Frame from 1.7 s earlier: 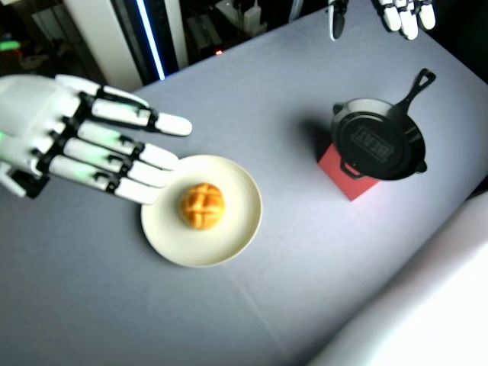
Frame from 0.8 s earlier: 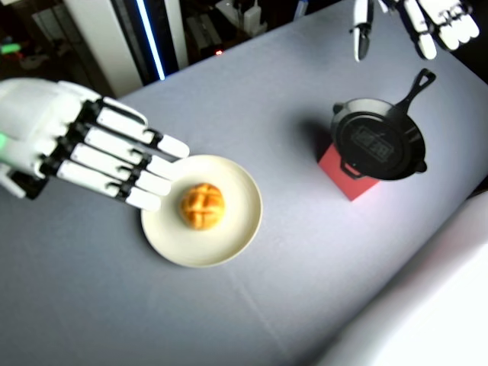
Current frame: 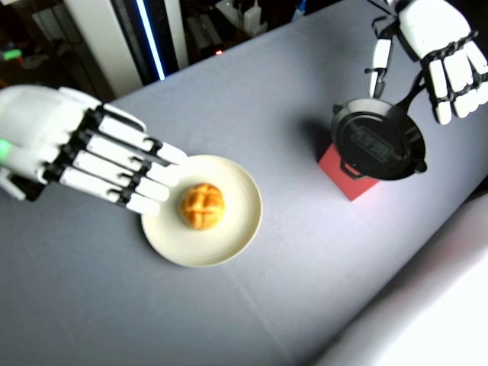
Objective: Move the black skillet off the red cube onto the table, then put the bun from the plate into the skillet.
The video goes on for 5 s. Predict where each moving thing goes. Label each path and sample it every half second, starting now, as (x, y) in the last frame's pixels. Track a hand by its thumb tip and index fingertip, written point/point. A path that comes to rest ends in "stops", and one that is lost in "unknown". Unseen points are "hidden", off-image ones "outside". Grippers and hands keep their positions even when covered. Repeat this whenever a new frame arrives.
black skillet: (380, 135) (380, 135) (380, 135) (379, 135) (378, 132) (378, 130) (377, 127) (362, 115) (332, 95) (294, 76) (283, 78)
right robot hand: (374, 98)/(444, 122) (379, 101)/(437, 128) (385, 103)/(427, 128) (393, 102)/(415, 116) (397, 94)/(411, 110) (393, 89)/(408, 104) (390, 84)/(404, 97) (380, 75)/(394, 87) (363, 61)/(377, 76) (339, 47)/(346, 69) (329, 47)/(335, 69)

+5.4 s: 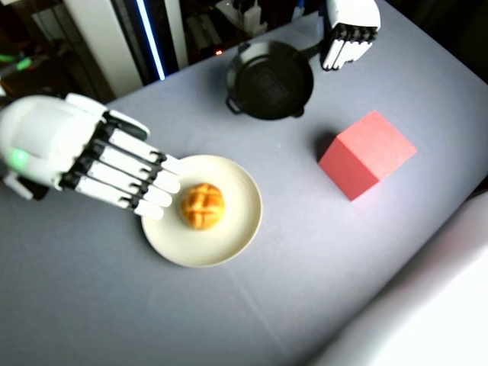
black skillet: (274, 79) (277, 99) (277, 111) stops
golden bun: (203, 206) (203, 206) (203, 206) (203, 206) (203, 206) (202, 205) (201, 204) (194, 201) hidden hidden hidden
left robot hand: (148, 136)/(181, 169) (147, 136)/(181, 169) (147, 136)/(181, 169) (161, 152)/(199, 174) (174, 168)/(218, 178) (180, 180)/(221, 190) (183, 191)/(220, 204) (181, 190)/(216, 201) (217, 130)/(252, 130) (241, 118)/(278, 117) (265, 106)/(303, 104)
right robot hand: (322, 47)/(326, 69) (316, 55)/(320, 76) (313, 67)/(329, 76) (312, 55)/(345, 61) (310, 44)/(361, 46) (310, 42)/(362, 44) (310, 42)/(359, 46) (312, 43)/(361, 47) (313, 44)/(360, 48) (312, 36)/(363, 46) (311, 28)/(365, 44)

